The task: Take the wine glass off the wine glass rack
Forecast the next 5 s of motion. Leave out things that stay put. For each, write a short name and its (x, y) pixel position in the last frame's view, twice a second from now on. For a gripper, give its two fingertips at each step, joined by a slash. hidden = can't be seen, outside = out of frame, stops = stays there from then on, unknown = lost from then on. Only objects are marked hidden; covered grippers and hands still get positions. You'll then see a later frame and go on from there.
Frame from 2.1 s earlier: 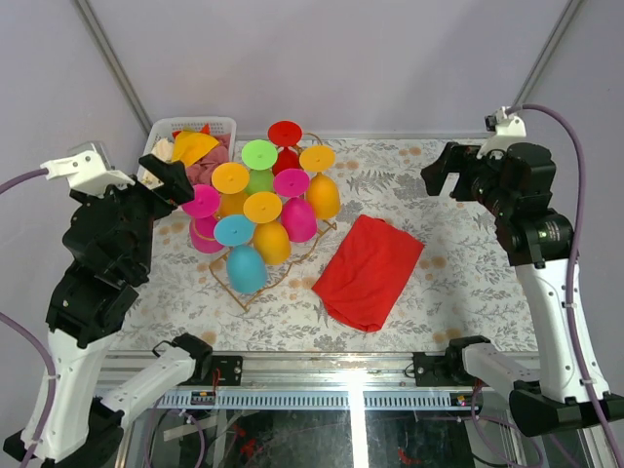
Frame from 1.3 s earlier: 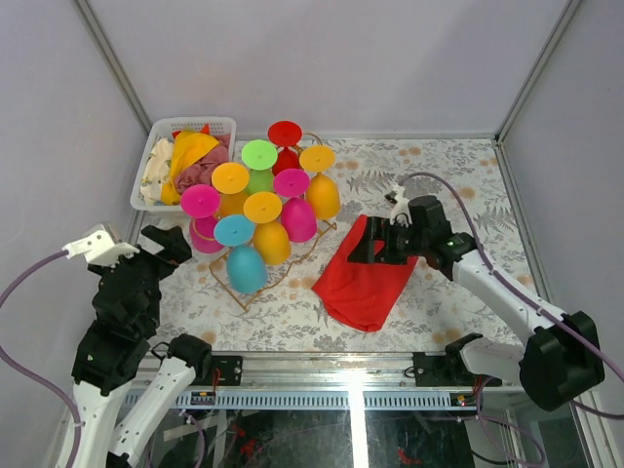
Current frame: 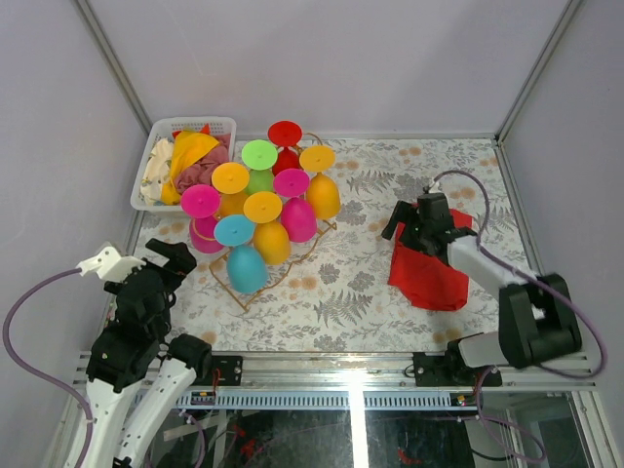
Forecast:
red cloth: (431, 259) (465, 266) (490, 274) stops
robot's left gripper: (156, 267)/(184, 243) (158, 267)/(186, 243) (160, 267)/(188, 243) (157, 268)/(185, 243) (157, 261)/(182, 239) (192, 238)/(215, 227) (222, 230)/(240, 220) (214, 227)/(233, 214) (214, 226)/(234, 214) (216, 225)/(235, 214) (221, 223)/(238, 214)
robot's right gripper: (383, 233)/(411, 245) (428, 240)/(452, 260) (447, 249)/(470, 272) (415, 226)/(425, 240) (367, 232)/(378, 236) (359, 235)/(375, 242) (380, 228)/(403, 238) (382, 230)/(406, 242) stops

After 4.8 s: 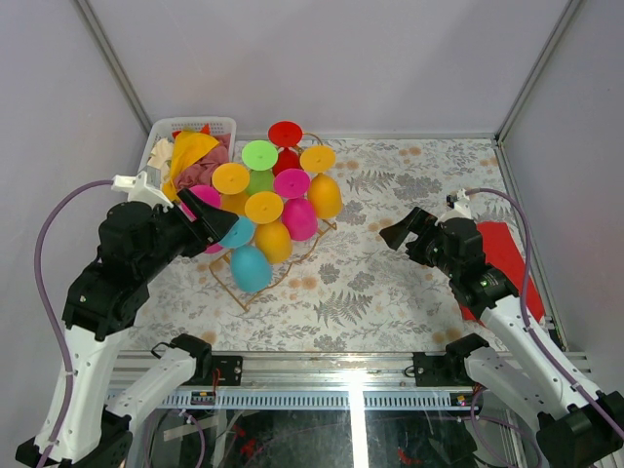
blue plastic wine glass: (246, 254) (246, 255) (248, 254) (243, 254) (240, 254) (249, 261) (262, 273) (267, 279) (269, 271) (279, 269) (308, 272)
robot's left gripper: (220, 224)/(237, 214) (224, 224)/(236, 217) (227, 226)/(232, 222) (229, 226)/(229, 226) (231, 229)/(231, 229) (235, 234)/(235, 234) (260, 252)/(260, 252) (265, 260)/(265, 260) (267, 253)/(267, 253) (279, 249)/(279, 249) (327, 265)/(327, 265)
robot's right gripper: (382, 231)/(406, 243) (382, 231)/(406, 243) (383, 231)/(407, 243) (383, 231)/(407, 243) (383, 231)/(407, 243) (383, 231)/(407, 243) (372, 233)/(390, 236) (355, 245)/(359, 240) (347, 255)/(348, 248) (341, 261)/(341, 252) (344, 265)/(345, 256)

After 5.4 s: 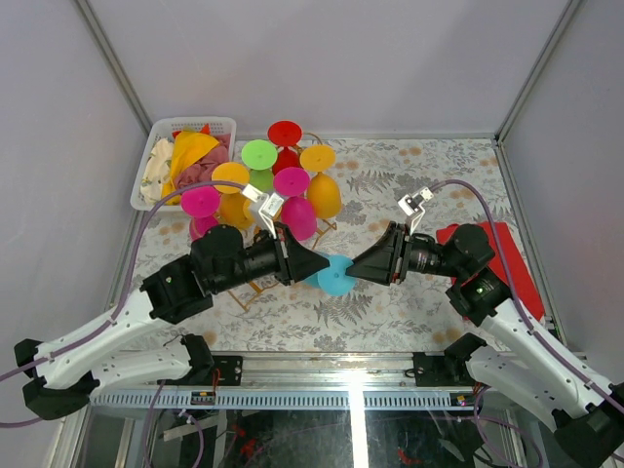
blue plastic wine glass: (331, 274) (337, 268) (344, 260) (336, 265) (325, 271) (333, 287) (343, 300) (345, 303) (347, 299) (358, 292) (384, 285)
robot's left gripper: (331, 261)/(331, 261) (322, 267)/(331, 272) (338, 280)/(342, 283) (349, 283)/(350, 283) (328, 300)/(328, 300) (321, 336)/(321, 336) (322, 347)/(322, 347) (321, 348)/(321, 348) (319, 344)/(319, 345) (322, 308)/(325, 347) (319, 298)/(330, 326)
robot's right gripper: (346, 270)/(346, 266) (348, 269)/(348, 269) (355, 266)/(355, 266) (355, 266)/(355, 266) (370, 249)/(383, 240) (365, 241)/(386, 242) (366, 245)/(370, 247) (350, 279)/(351, 275) (349, 281)/(349, 281) (353, 280)/(353, 280) (383, 271)/(383, 271)

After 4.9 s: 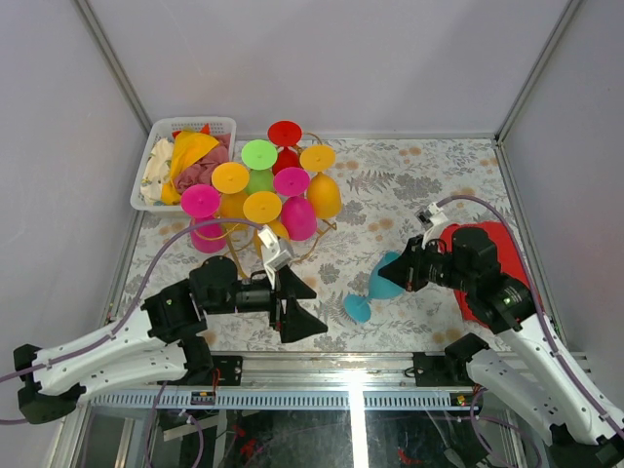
blue plastic wine glass: (379, 286) (401, 280) (413, 262) (403, 237) (389, 225) stops
robot's left gripper: (321, 299)/(331, 328) (303, 293)/(315, 310) (296, 270)/(308, 297) (284, 225)/(312, 251) (257, 214)/(291, 232) (253, 213)/(289, 228) (244, 226)/(276, 234) (240, 237)/(269, 240) (241, 240)/(267, 243) (233, 238)/(258, 241) (227, 241)/(250, 246)
robot's right gripper: (379, 270)/(379, 270) (400, 269)/(400, 269) (414, 242)/(414, 242) (391, 220)/(391, 220) (377, 210)/(378, 209) (364, 212)/(374, 210) (361, 210)/(391, 211) (342, 223)/(358, 225) (303, 224)/(317, 224) (283, 220)/(297, 222) (280, 212)/(288, 214)

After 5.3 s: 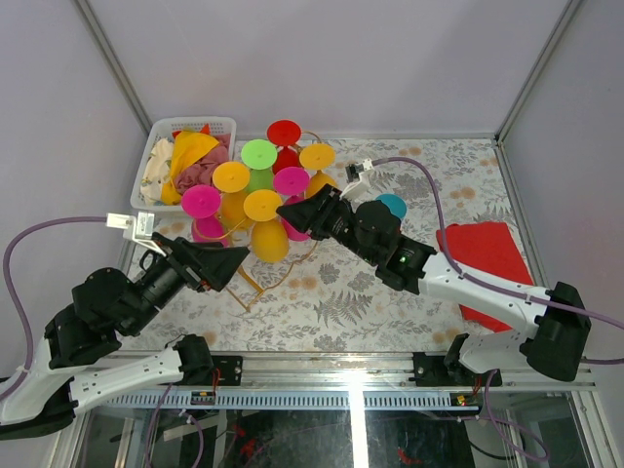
yellow plastic wine glass: (267, 227) (266, 224) (265, 222) (272, 219) (275, 221) (277, 225) (278, 231) (287, 244) (335, 246) (366, 245) (360, 250)
robot's left gripper: (227, 243)/(251, 248) (231, 244)/(256, 248) (231, 245)/(256, 249) (231, 246)/(257, 250) (231, 248)/(256, 251) (232, 248)/(256, 251) (239, 250)/(261, 254) (258, 252)/(277, 260) (298, 260)/(322, 269) (316, 273)/(337, 286) (321, 280)/(337, 295)
robot's right gripper: (279, 208)/(287, 211) (279, 206)/(283, 208) (279, 206)/(282, 207) (282, 205)/(282, 205) (284, 207)/(284, 207) (291, 209)/(291, 209) (290, 218)/(290, 218) (296, 235)/(296, 235) (341, 247)/(341, 247) (365, 243)/(365, 243) (366, 248)/(366, 248)

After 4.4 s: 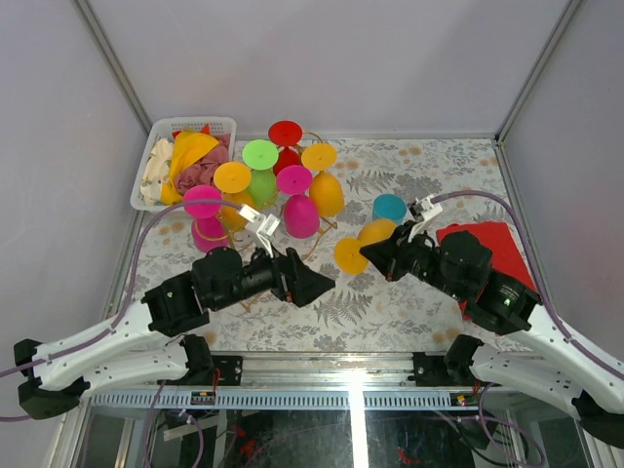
yellow plastic wine glass: (367, 245) (362, 249) (353, 255) (349, 258) (346, 259) (345, 262) (344, 288) (339, 300) (343, 303) (351, 305) (354, 303)
robot's left gripper: (314, 270)/(337, 282) (320, 281)/(336, 296) (334, 279)/(345, 291) (343, 282)/(352, 292) (348, 282)/(352, 287) (354, 293)/(354, 293) (342, 331)/(342, 331) (324, 347)/(324, 347) (327, 354)/(327, 354) (329, 353)/(329, 353) (326, 343)/(326, 347)
robot's right gripper: (361, 247)/(361, 247) (365, 246)/(365, 246) (364, 258)/(364, 258) (362, 263)/(362, 263) (362, 265)/(362, 265) (367, 274)/(370, 255) (366, 235)/(387, 232) (354, 255)/(362, 249) (355, 272)/(354, 266) (356, 280)/(356, 279) (357, 280)/(357, 280)

